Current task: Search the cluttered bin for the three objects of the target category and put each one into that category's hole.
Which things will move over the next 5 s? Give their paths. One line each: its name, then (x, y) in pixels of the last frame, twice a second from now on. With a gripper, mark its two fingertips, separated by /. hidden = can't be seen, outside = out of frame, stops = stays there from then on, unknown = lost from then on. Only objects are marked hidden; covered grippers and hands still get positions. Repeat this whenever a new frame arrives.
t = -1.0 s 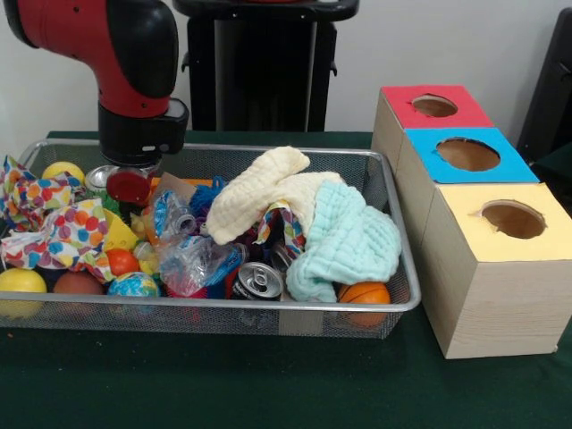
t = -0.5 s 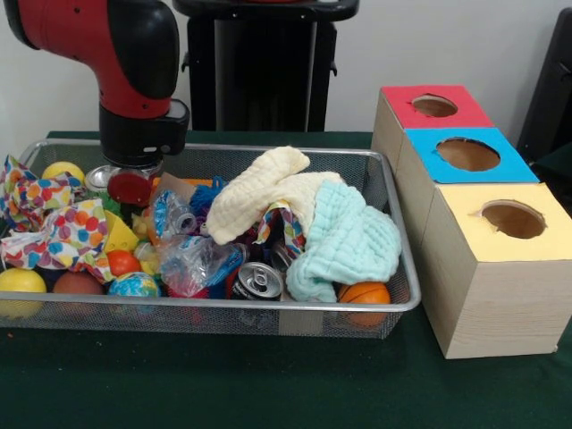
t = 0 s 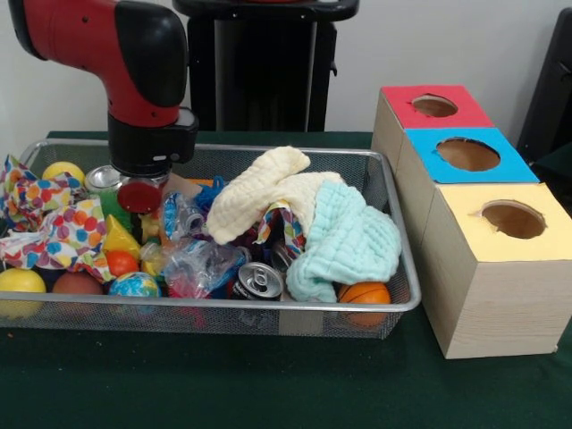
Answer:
yellow plush duck: (159, 227) (159, 228) (159, 228) (166, 229) (177, 231) (188, 225) (195, 185) (204, 134) (261, 103) (364, 100) (439, 98)
crushed clear bottle with blue label: (182, 217) (182, 217) (182, 217) (187, 213) (196, 204) (206, 199) (209, 224) (200, 225) stops
wooden block: (181, 194) (181, 194) (181, 194) (183, 195) (186, 197) (184, 203) (176, 217) stops
yellow cheese wedge: (118, 238) (118, 238) (118, 238) (121, 237) (125, 237) stops
gripper: (133, 244)/(134, 226) (133, 244)/(134, 226) (134, 245)/(136, 227) (142, 240)/(143, 238) (154, 244)/(154, 241) (168, 227)/(168, 225) (166, 190)/(166, 188) (167, 141)/(167, 139) (240, 115)/(239, 113) (340, 115)/(338, 113) (421, 113)/(420, 111)

